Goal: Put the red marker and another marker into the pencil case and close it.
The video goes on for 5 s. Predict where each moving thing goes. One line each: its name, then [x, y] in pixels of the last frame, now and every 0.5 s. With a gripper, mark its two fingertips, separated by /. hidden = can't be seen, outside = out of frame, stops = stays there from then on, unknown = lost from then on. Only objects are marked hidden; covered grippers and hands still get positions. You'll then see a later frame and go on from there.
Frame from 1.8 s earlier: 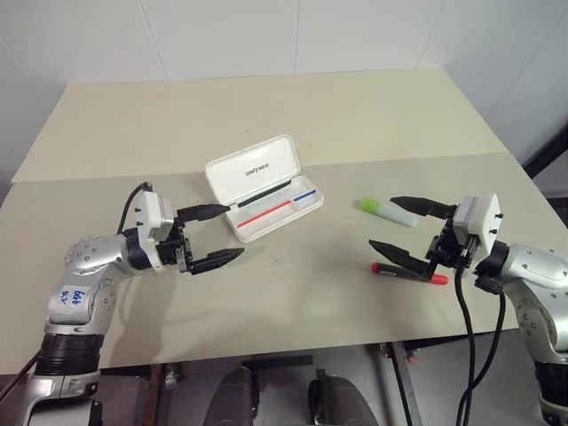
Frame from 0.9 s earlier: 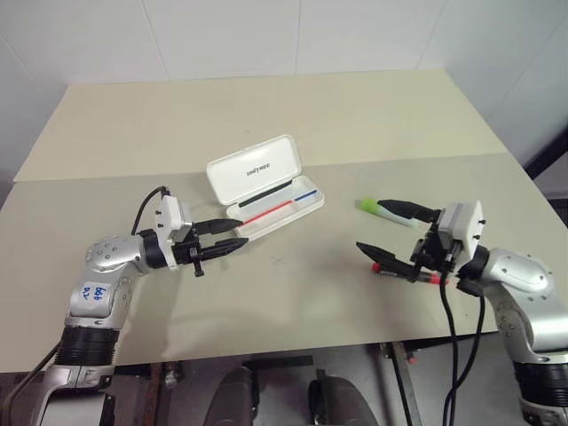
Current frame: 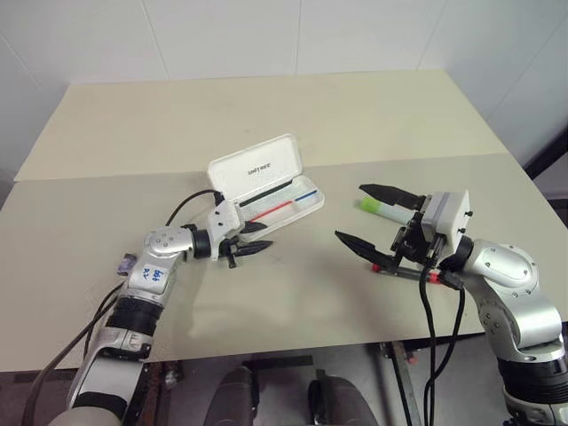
white pencil case: [264, 188] [271, 188] [277, 196] [276, 219] [274, 231] stops
red and black marker: [410, 273] [410, 273] [410, 273] [410, 273] [410, 273] [410, 273] [410, 273] [410, 273] [410, 273] [405, 275] [368, 254]
left gripper: [267, 226]/[273, 242] [269, 228]/[274, 237] [271, 237]/[275, 243] [262, 260]/[266, 268] [260, 271]/[263, 285] [267, 265]/[271, 295] [263, 257]/[268, 297] [242, 251]/[248, 294] [222, 245]/[228, 291] [214, 236]/[221, 282] [202, 234]/[212, 278]
right gripper: [359, 186]/[335, 232] [359, 178]/[333, 223] [358, 174]/[332, 220] [354, 177]/[329, 223] [349, 180]/[325, 226] [348, 181]/[324, 227] [354, 189]/[332, 234] [383, 226]/[367, 267] [412, 263]/[403, 300] [399, 267]/[395, 285] [359, 246]/[358, 257]

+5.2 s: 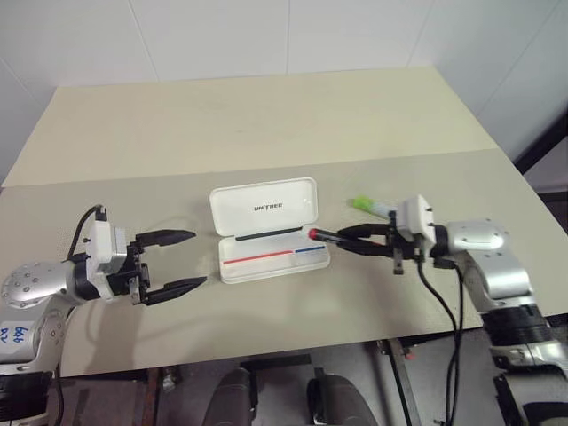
white pencil case: [269, 231] [267, 231] [266, 231] [266, 230] [265, 230] [265, 230] [265, 230] [265, 230] [265, 230] [265, 230] [257, 231]
red and black marker: [346, 241] [286, 234] [269, 236] [269, 237] [269, 237] [269, 237] [269, 237] [267, 237] [267, 237] [267, 237] [260, 239]
green-capped highlighter: [382, 209] [382, 209] [382, 209] [382, 209] [382, 209] [380, 209] [379, 209] [363, 192] [311, 218] [265, 256] [253, 260]
left gripper: [196, 234]/[208, 278] [188, 236]/[203, 277] [193, 235]/[208, 276] [205, 234]/[218, 275] [219, 231]/[230, 272] [234, 218]/[246, 260] [248, 205]/[262, 248] [246, 209]/[258, 253] [205, 234]/[218, 275] [189, 239]/[204, 278] [188, 241]/[203, 280]
right gripper: [337, 232]/[336, 244] [276, 227]/[276, 239] [286, 219]/[284, 236] [326, 199]/[320, 227] [370, 189]/[359, 224] [379, 198]/[369, 221] [389, 207]/[380, 219] [375, 193]/[367, 204] [329, 215]/[326, 233] [280, 246]/[280, 263] [265, 249]/[268, 266]

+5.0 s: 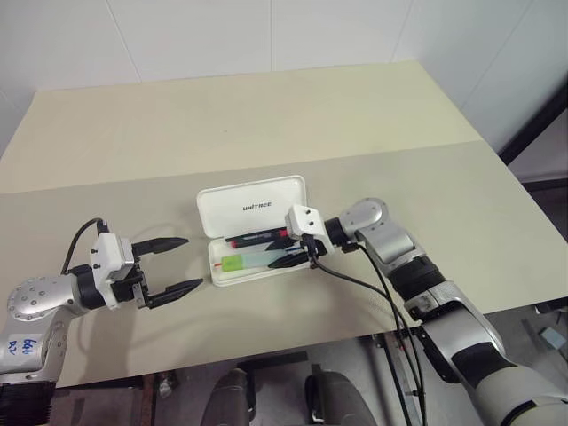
red and black marker: [260, 239] [260, 239] [265, 241] [265, 241] [267, 241] [267, 241] [268, 240] [269, 240] stops
small purple eraser: hidden hidden hidden [107, 276] [109, 274] [109, 274] [138, 253] [184, 224] [252, 235] [315, 248] [313, 250]
left gripper: [188, 241]/[203, 280] [187, 236]/[204, 275] [184, 234]/[201, 272] [96, 243]/[139, 261] [70, 269]/[113, 275] [98, 265]/[117, 269] [137, 244]/[146, 249] [184, 214]/[190, 221] [255, 226]/[259, 234] [320, 240]/[325, 248] [319, 241]/[324, 249]
right gripper: [265, 249]/[268, 266] [258, 239]/[263, 273] [261, 219]/[267, 263] [311, 219]/[310, 262] [320, 213]/[316, 254] [321, 211]/[317, 252] [326, 211]/[321, 252] [334, 213]/[327, 253] [365, 216]/[353, 254] [390, 220]/[372, 258] [390, 222]/[371, 259]

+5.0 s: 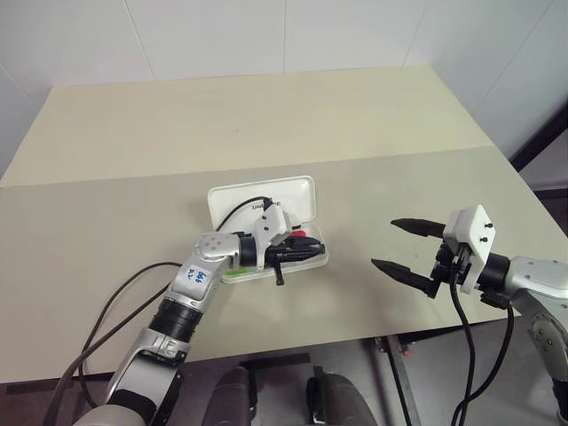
white pencil case: [267, 230] [267, 230] [267, 230] [267, 230] [267, 230] [268, 232] [269, 238] [272, 257] stops
red and black marker: [272, 239] [272, 239] [272, 239] [272, 239] [272, 239] [274, 244] [276, 251] [272, 252] hidden hidden hidden
left gripper: [319, 241]/[324, 249] [316, 230]/[329, 267] [262, 225]/[273, 248] [193, 225]/[201, 235] [189, 198]/[192, 201] [205, 201]/[208, 206] [226, 201]/[228, 206] [259, 248]/[260, 252] [266, 263]/[267, 268] [264, 258]/[265, 263] [195, 227]/[203, 242]
right gripper: [390, 222]/[371, 259] [390, 219]/[370, 257] [375, 213]/[359, 255] [356, 209]/[346, 254] [356, 207]/[348, 252] [356, 207]/[346, 252] [356, 207]/[345, 252] [357, 209]/[344, 253] [356, 210]/[342, 253] [353, 208]/[339, 250] [351, 205]/[342, 247]

